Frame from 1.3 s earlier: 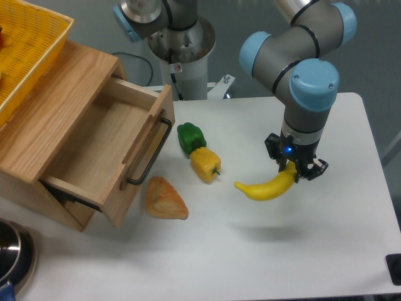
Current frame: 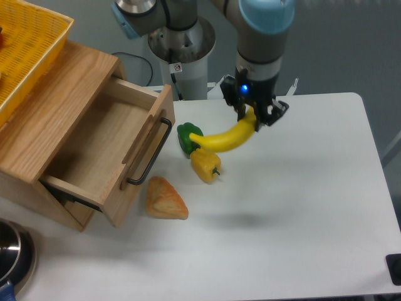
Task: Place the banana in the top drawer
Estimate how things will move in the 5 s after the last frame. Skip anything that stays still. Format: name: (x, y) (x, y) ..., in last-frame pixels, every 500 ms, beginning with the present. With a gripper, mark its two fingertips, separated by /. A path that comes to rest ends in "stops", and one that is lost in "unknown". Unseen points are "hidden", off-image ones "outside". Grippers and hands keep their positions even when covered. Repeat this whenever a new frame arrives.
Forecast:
yellow banana: (231, 135) (203, 110) (170, 102) (151, 107) (145, 103) (136, 112) (126, 124) (117, 129) (112, 131) (110, 132) (108, 133)
gripper: (249, 125)/(248, 124) (225, 92)/(224, 91) (195, 88)/(194, 87) (173, 96)/(172, 95) (164, 92)/(162, 92) (149, 99)/(148, 98) (139, 117)/(138, 117) (130, 122)/(129, 121) (121, 123)/(120, 123) (120, 125)/(116, 124) (121, 129)/(115, 126)

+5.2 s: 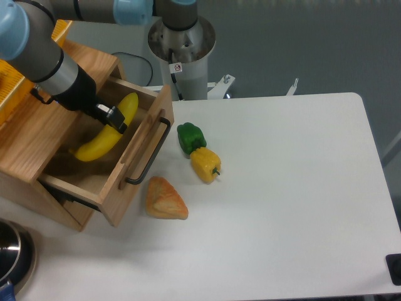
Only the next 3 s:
yellow banana: (108, 134) (109, 139) (110, 144) (112, 149) stops
gripper: (123, 130)/(112, 124) (126, 129)/(108, 121) (125, 123)/(107, 115) (135, 115)/(114, 108) (169, 109)/(136, 99) (228, 122)/(192, 107) (265, 153)/(234, 130)

